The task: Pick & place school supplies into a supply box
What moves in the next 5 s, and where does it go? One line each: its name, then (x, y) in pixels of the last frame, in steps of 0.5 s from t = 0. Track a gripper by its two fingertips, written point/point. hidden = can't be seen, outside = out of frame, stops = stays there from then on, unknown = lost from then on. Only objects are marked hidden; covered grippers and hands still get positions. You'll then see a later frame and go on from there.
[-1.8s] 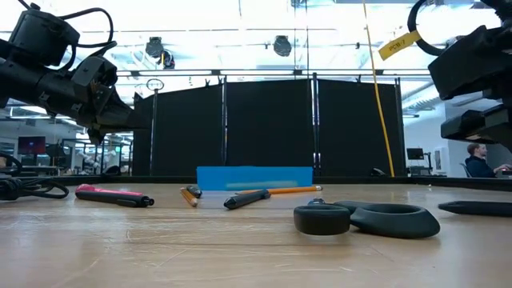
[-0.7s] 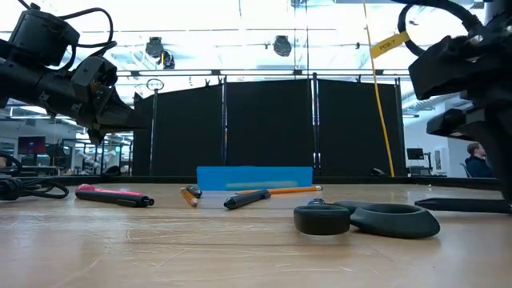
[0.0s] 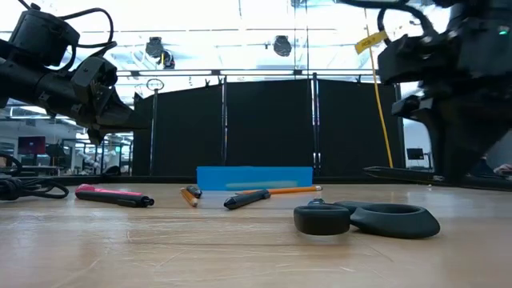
black pen: (442, 178) (394, 176) (342, 162) (318, 148) (293, 135) (273, 130) (273, 153) hidden hidden hidden hidden
robot's right gripper: (429, 186)/(428, 186) (391, 182)/(390, 181) (334, 164)/(334, 164) (284, 123)/(284, 122) (273, 101)/(273, 101) (271, 131)/(271, 130) (272, 157)/(272, 156) (269, 159)/(270, 157) (263, 152)/(264, 150) (257, 123)/(259, 120) (245, 84)/(247, 81)

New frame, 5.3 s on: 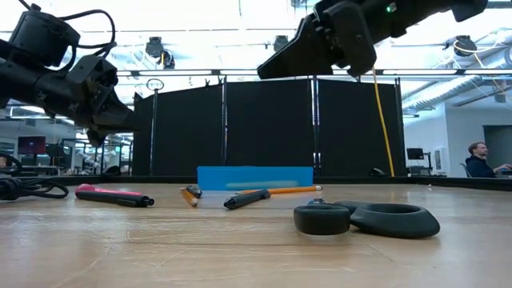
robot's right gripper: (244, 71)/(246, 69) (238, 76)/(239, 76) (236, 75)/(237, 76) (246, 99)/(246, 99) (290, 140)/(288, 139) (291, 156)/(290, 156) (278, 163)/(275, 161) (283, 177)/(280, 175) (282, 190)/(279, 188) stops

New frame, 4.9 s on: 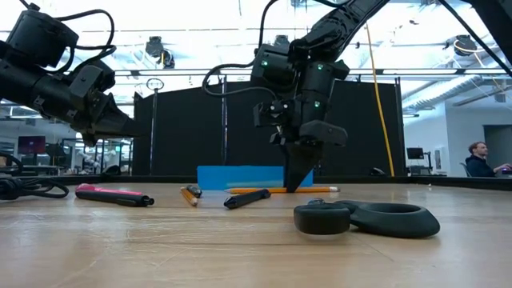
robot's right gripper: (280, 191)/(279, 191) (274, 190)/(274, 190) (271, 190)/(271, 190) (269, 182)/(269, 182) (266, 172)/(265, 172) (257, 174)/(255, 173) (271, 204)/(270, 202) (285, 223)/(285, 223) (260, 190)/(260, 190) (257, 184)/(257, 184) (254, 173)/(254, 173)

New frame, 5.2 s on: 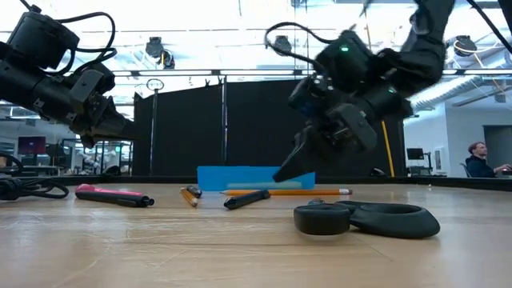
orange pencil: (286, 192) (286, 192) (286, 192) (286, 192) (286, 192) (285, 191) (284, 188) (279, 162) (275, 143) (266, 150) (266, 148)
robot's right gripper: (262, 177)/(262, 177) (299, 179)/(298, 179) (323, 181)/(322, 180) (329, 199)/(329, 197) (330, 213)/(329, 212) (328, 210)/(327, 210) (321, 195)/(321, 195) (310, 166)/(310, 167) (303, 147)/(303, 147) (291, 144)/(291, 144) (292, 140)/(292, 140)

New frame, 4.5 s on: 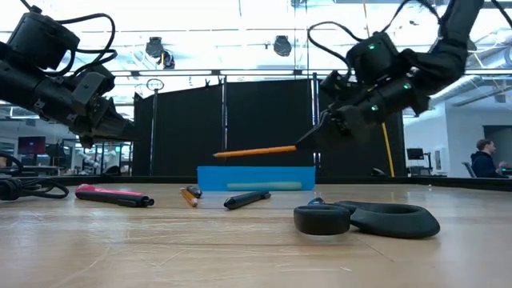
robot's left gripper: (140, 137)/(140, 135) (140, 137)/(140, 135) (140, 136)/(141, 135) (140, 136)/(141, 135) (140, 137)/(140, 136) (138, 140)/(139, 138) (142, 132)/(142, 130) (144, 127)/(144, 126) (144, 126)/(144, 125) (144, 126)/(144, 125) (140, 135)/(139, 134)
robot's right gripper: (291, 144)/(291, 144) (292, 140)/(292, 140) (291, 137)/(291, 137) (288, 133)/(289, 133) (278, 117)/(277, 118) (270, 90)/(270, 91) (271, 86)/(270, 88) (267, 56)/(266, 59) (270, 78)/(270, 81) (293, 123)/(291, 124) (304, 111)/(301, 114)

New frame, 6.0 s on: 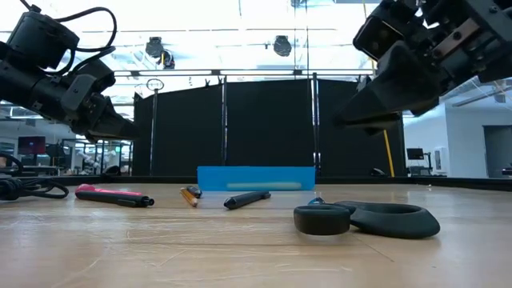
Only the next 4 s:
black pen: (247, 199) (247, 199) (247, 199) (243, 199) (237, 199) (231, 199) (234, 198) (238, 197) (238, 185)
orange pencil: (189, 197) (189, 197) (189, 197) (189, 197) (189, 197) (189, 197) (182, 196) (172, 197) (171, 197)
robot's right gripper: (315, 115)/(312, 121) (305, 150)/(299, 161) (301, 167)/(297, 173) (259, 162)/(258, 161) (253, 164)/(250, 163) (220, 197)/(216, 192) (233, 207)/(233, 203) (235, 207)/(235, 206) (228, 191)/(228, 191)

